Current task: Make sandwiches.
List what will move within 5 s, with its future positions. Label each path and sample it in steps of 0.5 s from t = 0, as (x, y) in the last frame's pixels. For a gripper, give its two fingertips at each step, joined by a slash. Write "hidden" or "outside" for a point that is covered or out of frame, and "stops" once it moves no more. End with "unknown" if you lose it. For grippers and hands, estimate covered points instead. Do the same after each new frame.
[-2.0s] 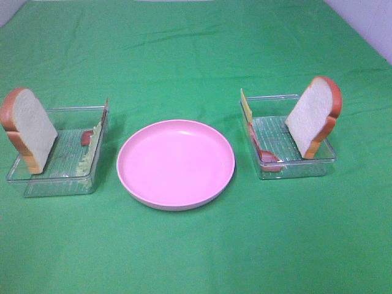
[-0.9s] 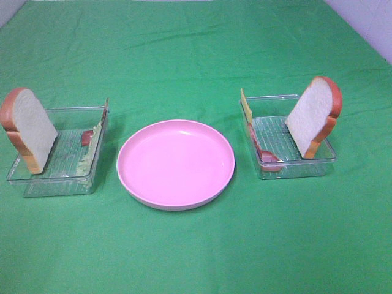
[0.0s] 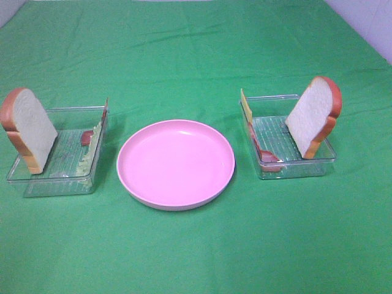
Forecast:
white bread slice: (29, 130) (29, 130) (29, 130) (29, 130) (29, 130) (29, 131) (29, 126) (26, 87) (22, 49) (89, 64) (147, 107)
left gripper: outside outside outside (0, 111)/(4, 113) (0, 117)/(35, 119) (1, 121)/(33, 123) (7, 123)/(23, 123) outside outside (46, 57)/(72, 54) (113, 100)/(135, 97)

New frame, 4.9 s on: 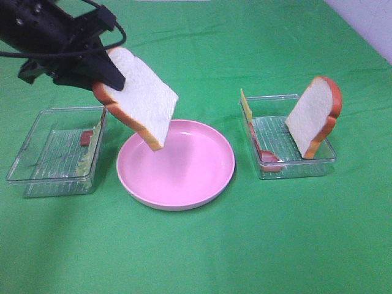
white bread slice: (136, 98) (179, 132) (187, 153) (182, 161) (178, 163) (176, 167) stops
left gripper: (100, 91)/(123, 88) (149, 124)/(170, 122) (160, 147)/(181, 145) (151, 156)/(186, 147) (141, 151)/(179, 146) (131, 126)/(172, 124) (99, 107)/(144, 111) (69, 101)/(116, 109) (66, 128)/(108, 136) (70, 146)/(104, 152) (82, 144)/(102, 147)

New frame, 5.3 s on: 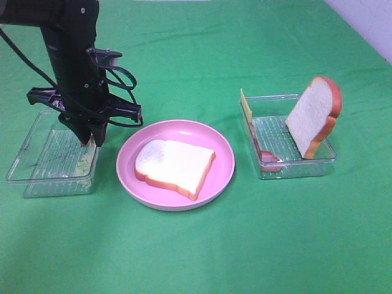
pale green lettuce leaf: (89, 153) (88, 154) (131, 124) (159, 139) (185, 161) (181, 155) (175, 162) stops
left gripper: (85, 144)/(99, 146) (90, 144)/(96, 145) (125, 111)/(129, 111) (149, 125)/(153, 125) (170, 146)/(175, 147) (162, 142)/(168, 143) (143, 141)/(173, 144) (123, 91)/(157, 95) (78, 82)/(115, 86) (73, 101)/(108, 103) (83, 108)/(116, 109)

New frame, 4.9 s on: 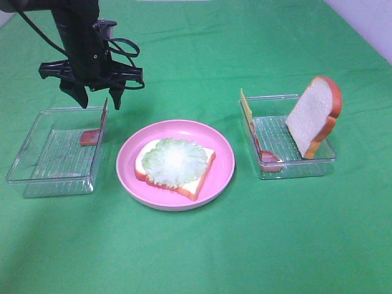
bacon strip: (97, 129) (97, 129) (97, 129) (96, 129) (96, 126) (147, 102) (174, 121) (192, 152) (185, 155) (183, 164) (183, 164)
left gripper: (85, 108)/(117, 110) (81, 106)/(114, 107) (85, 113)/(113, 113) (98, 113)/(107, 113) (102, 110)/(106, 110) (137, 82)/(142, 82) (159, 99)/(163, 100) (175, 130)/(180, 131) (160, 139)/(165, 140) (145, 140)/(159, 143) (130, 116)/(161, 124)

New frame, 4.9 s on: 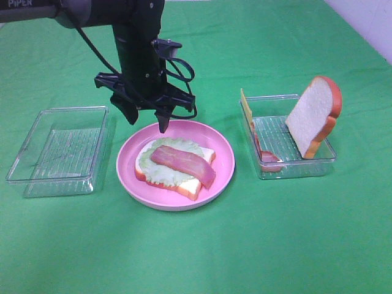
left gripper: (132, 124)/(162, 133) (117, 60)/(153, 68) outside outside outside outside outside outside outside outside outside
right gripper: outside outside outside outside outside outside outside (352, 118)/(391, 130) (338, 93)/(381, 104) (296, 100)/(339, 100) (255, 114)/(292, 110)

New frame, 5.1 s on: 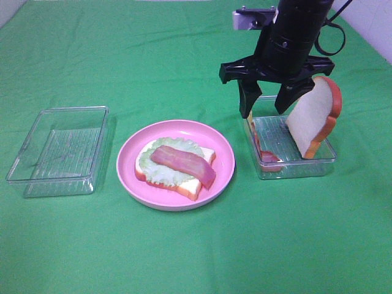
bacon strip: (263, 152) (263, 152) (264, 152) (266, 151) (268, 145) (268, 112) (203, 120) (129, 132) (142, 141) (155, 151) (164, 157)
right gripper: (244, 118)/(280, 113) (243, 135)/(274, 130) (247, 139)/(271, 134) (254, 139)/(269, 135) (262, 134)/(266, 131) (267, 97)/(271, 96) (202, 100)/(207, 100) (125, 115)/(130, 116) (139, 120)/(155, 120) (154, 125)/(180, 124) (164, 129)/(198, 127)

